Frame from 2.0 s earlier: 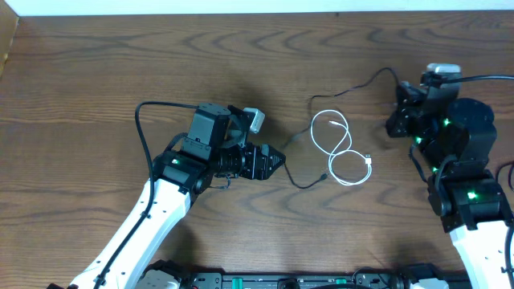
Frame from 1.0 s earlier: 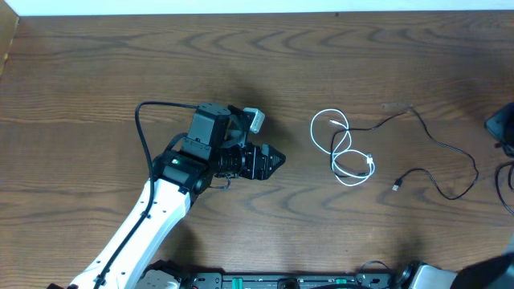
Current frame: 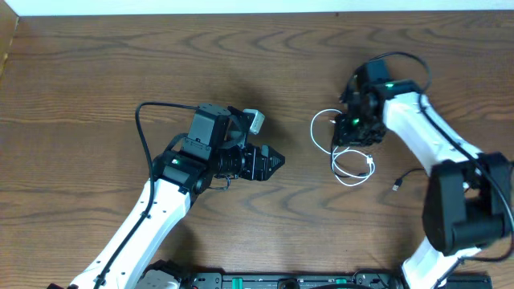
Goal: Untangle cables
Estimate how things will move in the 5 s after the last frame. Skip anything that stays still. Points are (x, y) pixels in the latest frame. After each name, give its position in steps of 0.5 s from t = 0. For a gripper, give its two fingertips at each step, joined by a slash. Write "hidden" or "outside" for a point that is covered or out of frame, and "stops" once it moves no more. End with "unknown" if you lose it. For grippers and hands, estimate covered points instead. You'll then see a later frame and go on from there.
black cable: (411, 149) (411, 149) (411, 149) (411, 149) (424, 144) (437, 142) (447, 147) (435, 151) (413, 153) stops
white cable: (343, 149) (343, 149) (343, 149) (345, 148) (351, 143) (362, 140) (387, 145) stops
robot's right gripper: (334, 142)/(345, 142) (322, 144)/(331, 143) (326, 141)/(335, 140) (330, 142)/(330, 142) (372, 88)/(372, 88) (460, 124)/(460, 124) (470, 162)/(470, 162) (470, 158)/(484, 169) (430, 167)/(448, 180) (414, 160)/(430, 174) (396, 119)/(415, 128)

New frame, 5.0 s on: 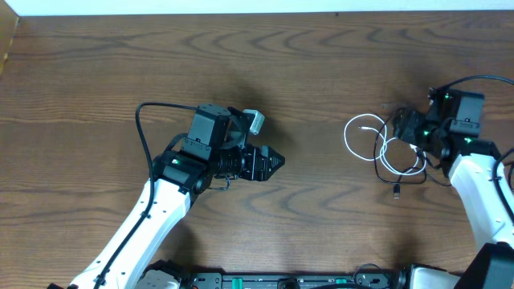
black cable: (410, 152) (404, 151) (399, 143) (413, 92) (435, 94) (426, 134) (450, 143) (475, 143) (482, 152) (485, 169) (486, 167)
white cable: (385, 146) (385, 146) (384, 145) (373, 136) (372, 132) (374, 134) stops
robot's right gripper: (396, 119)/(415, 128) (385, 103)/(399, 116) (375, 96)/(375, 96) (425, 51)/(425, 51) (450, 52)/(450, 52) (444, 117)/(444, 117) outside outside outside outside outside

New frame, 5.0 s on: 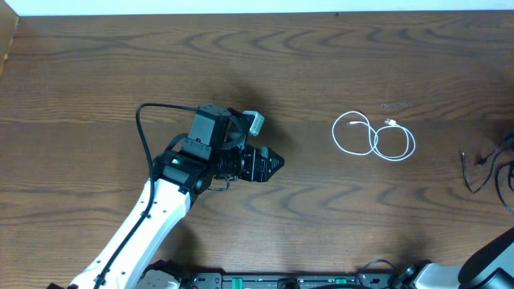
black cable: (486, 167) (484, 128) (485, 128) (485, 128) (483, 124) (479, 121) (479, 121) (479, 121) (493, 122) (489, 119) (475, 120)
robot's right gripper: outside outside (494, 113)/(512, 130) (486, 142)/(511, 157) (506, 141)/(506, 141) outside (484, 125)/(502, 127) (482, 134)/(497, 135) (511, 117)/(511, 117) outside (480, 85)/outside

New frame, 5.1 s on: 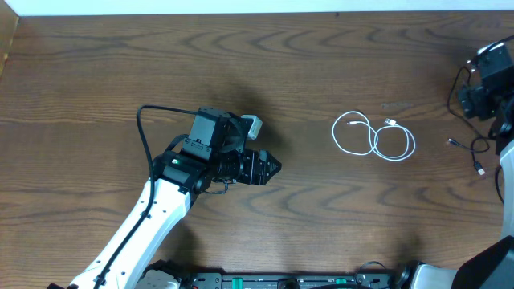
robot's right gripper: (464, 89)/outside (431, 97)/(471, 97) (434, 112)/(443, 143) (469, 116)/(468, 146) (487, 132)/(488, 146) (482, 134)/(483, 151) (480, 133)/(480, 149) (476, 133)/(476, 147) (484, 121)/(484, 121) outside (496, 93)/outside

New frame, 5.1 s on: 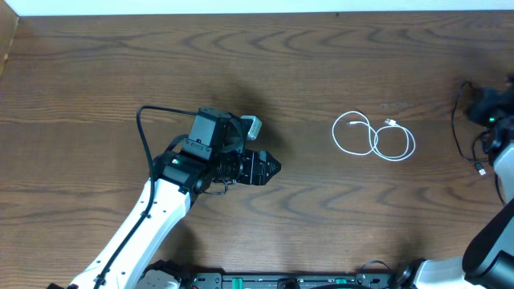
white cable: (374, 137) (374, 137) (374, 137) (364, 136) (326, 134) (302, 132) (292, 139) (282, 145) (274, 150) stops
robot's left gripper: (258, 163)/(280, 167) (247, 161)/(271, 165) (229, 161)/(255, 162) (227, 163)/(253, 163) (227, 163)/(253, 163) (243, 148)/(273, 151) (253, 132)/(280, 136) (264, 140)/(265, 140) (252, 145)/(253, 145) (247, 138)/(248, 138) (229, 130)/(230, 130)
robot's right gripper: (474, 91)/(495, 100) (378, 114)/(398, 116) (326, 124)/(348, 120) (314, 123)/(326, 123) (272, 132)/(272, 132) (264, 127)/(264, 127) (255, 111)/(255, 111) (249, 116)/(249, 116) (268, 149)/(279, 149) (287, 154)/(301, 151) (312, 158)/(331, 153)

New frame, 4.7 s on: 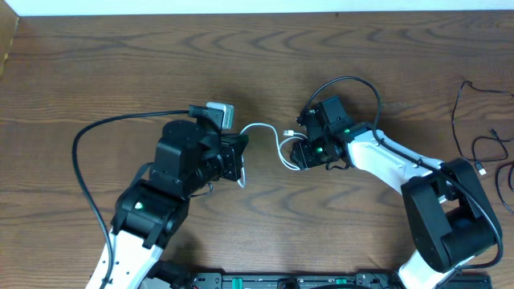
white cable: (273, 151) (271, 146) (269, 148) (267, 151) (270, 155) (292, 165) (299, 172) (298, 172) (296, 166) (293, 162) (289, 160)
robot's left gripper: (246, 137)/(247, 137) (205, 125)/(206, 125) (157, 120)/(158, 120) (146, 122)/(147, 121) (196, 127)/(197, 127) (259, 157)/(260, 157) (277, 170)/(278, 170) (277, 171)/(281, 171) (271, 170)/(287, 172) (270, 171)/(286, 174) (263, 171)/(280, 173)
robot's right gripper: (293, 158)/(309, 154) (322, 156)/(343, 151) (337, 153)/(359, 150) (353, 152)/(376, 152) (342, 149)/(366, 148) (311, 155)/(334, 149) (291, 164)/(313, 155) (278, 165)/(299, 157) (280, 150)/(301, 153) (289, 159)/(296, 161) (296, 172)/(296, 172)

